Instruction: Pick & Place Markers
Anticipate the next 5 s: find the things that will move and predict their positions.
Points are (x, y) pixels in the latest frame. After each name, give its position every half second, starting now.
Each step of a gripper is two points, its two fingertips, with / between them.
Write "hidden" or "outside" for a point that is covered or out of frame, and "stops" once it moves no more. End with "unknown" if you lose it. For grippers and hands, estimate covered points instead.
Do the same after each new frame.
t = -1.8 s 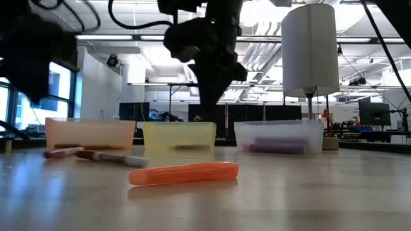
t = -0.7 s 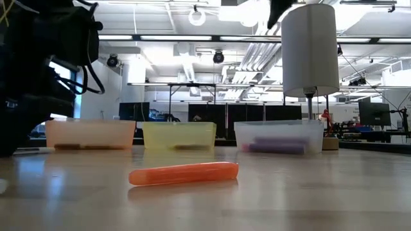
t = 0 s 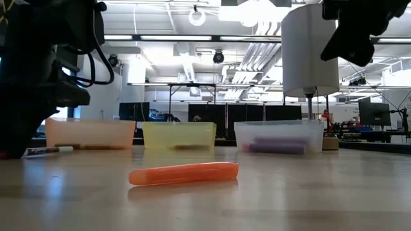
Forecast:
brown-capped marker: hidden hidden hidden hidden (9, 172) (53, 167) (97, 162) (141, 157) (172, 154) (194, 153) (199, 131)
red-capped marker: (34, 152) (34, 152) (93, 90) (94, 107) (95, 123) hidden hidden hidden hidden hidden hidden
robot's left gripper: (16, 163)/(19, 163) (20, 158)/(23, 158) (90, 94)/(92, 94) (100, 102)/(101, 101) (92, 127)/(93, 128) (110, 107)/(113, 105) (138, 74)/(139, 74) (97, 96)/(97, 96) (75, 61)/(75, 61) (56, 56)/(56, 56) (46, 55)/(46, 55)
robot's right gripper: (322, 59)/(322, 59) (322, 63)/(322, 63) (318, 60)/(318, 60) (308, 55)/(308, 55) (300, 57)/(300, 57) (300, 57)/(300, 57) (299, 56)/(299, 57) (279, 40)/(279, 40) (199, 63)/(199, 63) (189, 135)/(198, 135) (215, 174)/(217, 174)

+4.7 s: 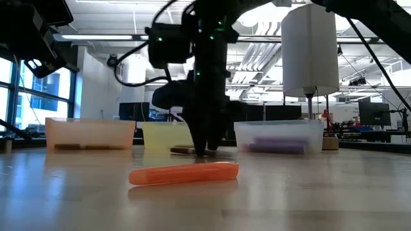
brown-capped marker: (201, 152) (198, 116) (196, 80) (182, 27) (174, 1) (155, 11) (124, 27) (93, 44) hidden hidden hidden
robot's left gripper: (50, 56)/(50, 56) (46, 55)/(46, 55) (71, 52)/(70, 49) (127, 7)/outside outside outside outside (136, 55)/(137, 53) (97, 102)/(98, 101) (88, 123)/(89, 124) (120, 74)/(122, 68)
robot's right gripper: (203, 157)/(212, 156) (216, 173)/(218, 172) (205, 108)/(207, 109) (174, 13)/(176, 15) outside outside outside (178, 25)/(185, 33) (172, 48)/(180, 58) stops

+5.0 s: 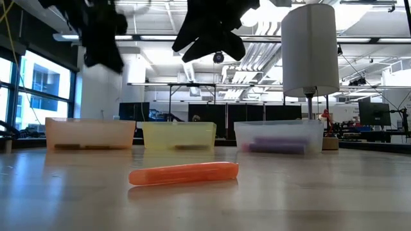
orange highlighter: (184, 173) (184, 173) (184, 173) (184, 173) (182, 167) (189, 139) (196, 111) (193, 127) (191, 146) stops
robot's left gripper: (120, 74)/(122, 68) (118, 53)/(115, 45) (112, 57)/(109, 50) (101, 64)/(97, 57) (101, 64)/(97, 56) (107, 60)/(103, 52) (114, 63)/(113, 58) (114, 64)/(113, 59) (113, 65)/(113, 60) (109, 71)/(106, 65) (102, 56)/(95, 47)
robot's right gripper: (174, 49)/(181, 58) (217, 59)/(217, 62) (228, 116)/(227, 116) (215, 166)/(208, 162) (228, 194)/(226, 192) (192, 90)/(192, 90) (200, 110)/(201, 110) (196, 110)/(197, 110) (194, 109)/(195, 109) (172, 98)/(172, 98) (172, 84)/(172, 84)

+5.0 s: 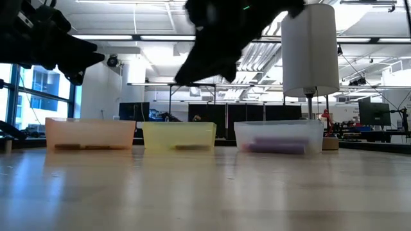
robot's left gripper: (102, 56)/(95, 47) (106, 60)/(102, 53) stops
robot's right gripper: (172, 84)/(172, 84) (271, 43)/(271, 43) (312, 42)/(312, 42) (333, 62)/(333, 62) (344, 73)/(344, 73) stops

